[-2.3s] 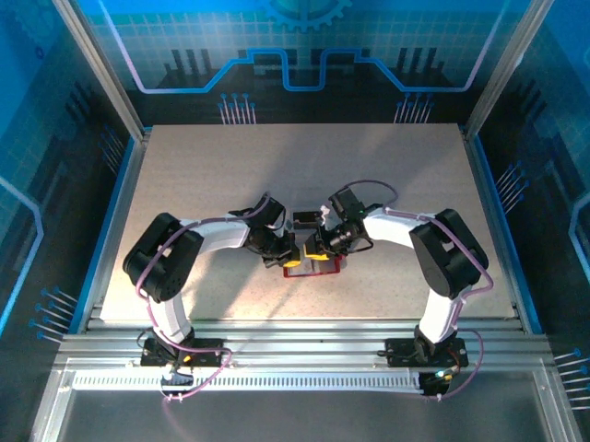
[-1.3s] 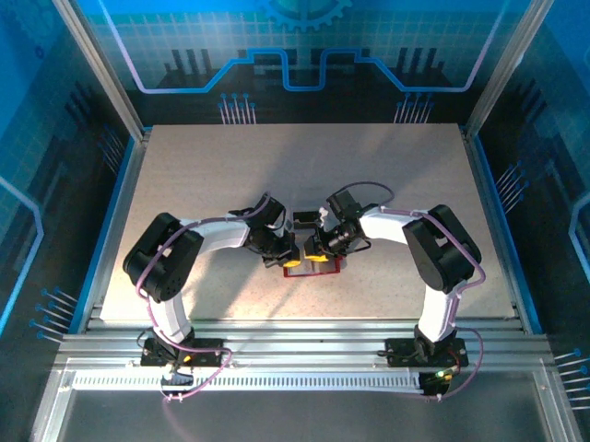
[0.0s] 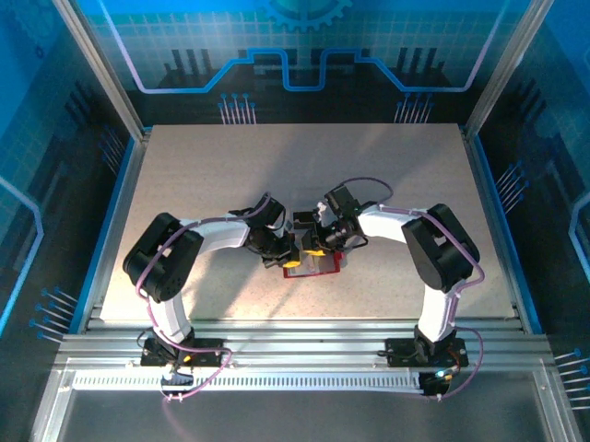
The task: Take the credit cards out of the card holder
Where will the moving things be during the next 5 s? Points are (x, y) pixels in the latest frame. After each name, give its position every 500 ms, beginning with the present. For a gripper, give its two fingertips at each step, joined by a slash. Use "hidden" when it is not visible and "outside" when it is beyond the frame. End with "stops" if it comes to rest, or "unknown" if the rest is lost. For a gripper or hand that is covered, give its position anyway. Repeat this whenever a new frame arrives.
pink credit card: (301, 259) (303, 259) (304, 260) (305, 260) (305, 260) (305, 260) (308, 259) (311, 258) (314, 257) (318, 250) (322, 237)
robot's right gripper: (303, 251)/(308, 253) (309, 255)/(315, 256) (310, 261)/(315, 263) (310, 262)/(315, 265) (311, 263)/(315, 265) (312, 264)/(315, 265) (315, 262)/(316, 262) (326, 258)/(326, 258) (324, 257)/(326, 257) (319, 258)/(319, 258) (328, 241)/(328, 241)

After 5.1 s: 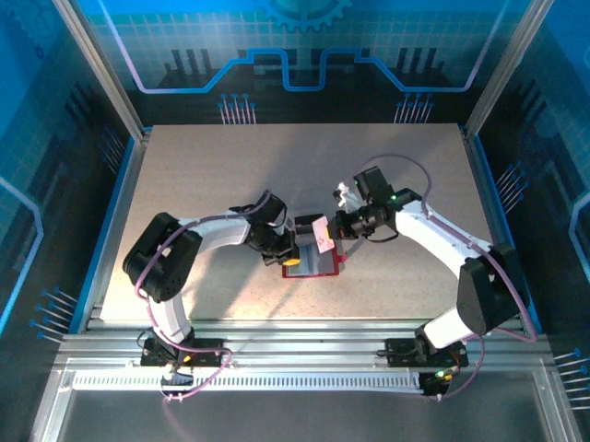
pink credit card: (323, 235) (315, 222) (310, 211) (307, 202) (308, 209) stops
robot's left gripper: (298, 262)/(298, 262) (299, 252)/(299, 252) (279, 247)/(279, 247) (274, 250)/(274, 250) (273, 252)/(273, 252) (273, 252)/(273, 252) (273, 252)/(273, 252) (273, 252)/(273, 252) stops
robot's right gripper: (328, 236)/(328, 236) (328, 222)/(328, 222) (315, 209)/(315, 209) (310, 201)/(310, 201) (312, 208)/(312, 208) (313, 211)/(313, 209) (311, 206)/(311, 200) (314, 215)/(313, 204) (310, 208)/(309, 196) (311, 197)/(311, 185) (309, 212)/(314, 208)

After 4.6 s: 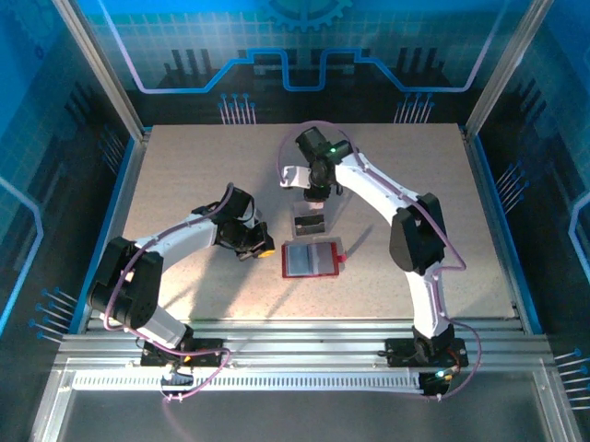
red card holder: (312, 260) (312, 260) (312, 260) (312, 260) (312, 260) (315, 260) (320, 259) stops
blue credit card: (298, 260) (298, 260) (298, 260) (298, 260) (298, 260) (301, 260) (306, 261) (308, 260) stops
robot's left gripper: (273, 252)/(273, 252) (277, 251)/(277, 251) (280, 249)/(280, 249) (279, 249)/(279, 249) (279, 250)/(279, 250) (284, 253)/(284, 253) (295, 260)/(295, 260) (301, 260)/(301, 260) stops
robot's right gripper: (311, 197)/(312, 185) (307, 220)/(312, 219) (293, 242)/(298, 244) (285, 260)/(290, 262) (286, 265)/(292, 267) (293, 267)/(301, 269) (301, 268)/(308, 269) (306, 269)/(310, 270) (315, 268)/(321, 268) (326, 264)/(338, 264) (322, 263)/(338, 260)

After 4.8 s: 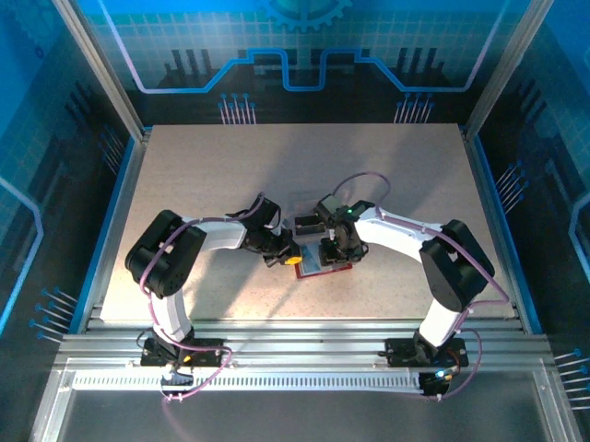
red card holder: (324, 257) (324, 257) (324, 256) (324, 256) (324, 256) (324, 256) (323, 256) (318, 257) (313, 258) stops
blue credit card: (311, 259) (311, 259) (311, 259) (311, 259) (311, 259) (311, 259) (310, 259) (305, 258) (301, 258) stops
robot's right gripper: (328, 263)/(345, 261) (312, 266)/(327, 262) (308, 259)/(308, 259) (305, 260)/(305, 260) (307, 257)/(318, 258) (310, 260)/(326, 255) (323, 259)/(340, 252) (337, 255)/(354, 251) (331, 262)/(345, 261) (327, 264)/(340, 263) (305, 255)/(310, 257)

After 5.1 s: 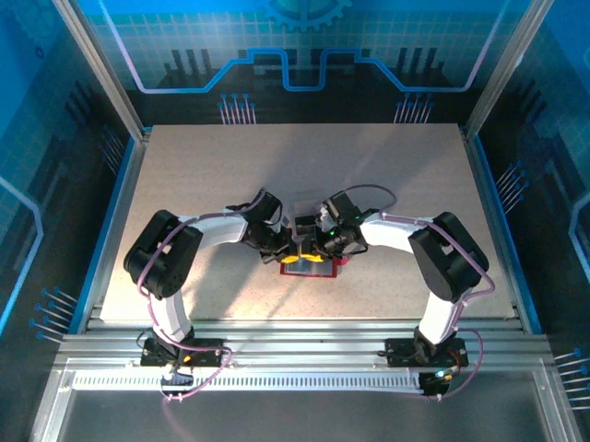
red card holder: (310, 259) (310, 259) (314, 259) (318, 259) stops
blue credit card: (298, 258) (298, 258) (302, 258) (306, 258) stops
robot's right gripper: (302, 255)/(307, 257) (301, 257)/(306, 259) (302, 257)/(309, 260) (306, 257)/(314, 260) (310, 257)/(319, 259) (311, 257)/(322, 260) (312, 258)/(323, 260) (310, 258)/(320, 260) (316, 259)/(327, 260) stops

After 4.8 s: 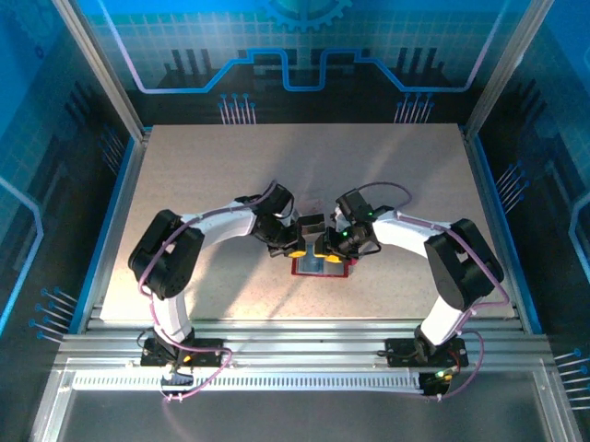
blue credit card: (310, 258) (310, 258) (311, 258) (312, 259) (314, 259) (314, 259) (315, 259) (320, 259) (328, 250) (335, 237) (326, 222)
robot's right gripper: (317, 255)/(326, 259) (316, 254)/(325, 258) (316, 257)/(323, 261) (317, 258)/(324, 261) (319, 258)/(327, 262) (320, 261)/(327, 264) (321, 261)/(324, 263) (325, 262)/(327, 262) (337, 259)/(338, 259) (340, 238)/(340, 238) (340, 220)/(340, 220)

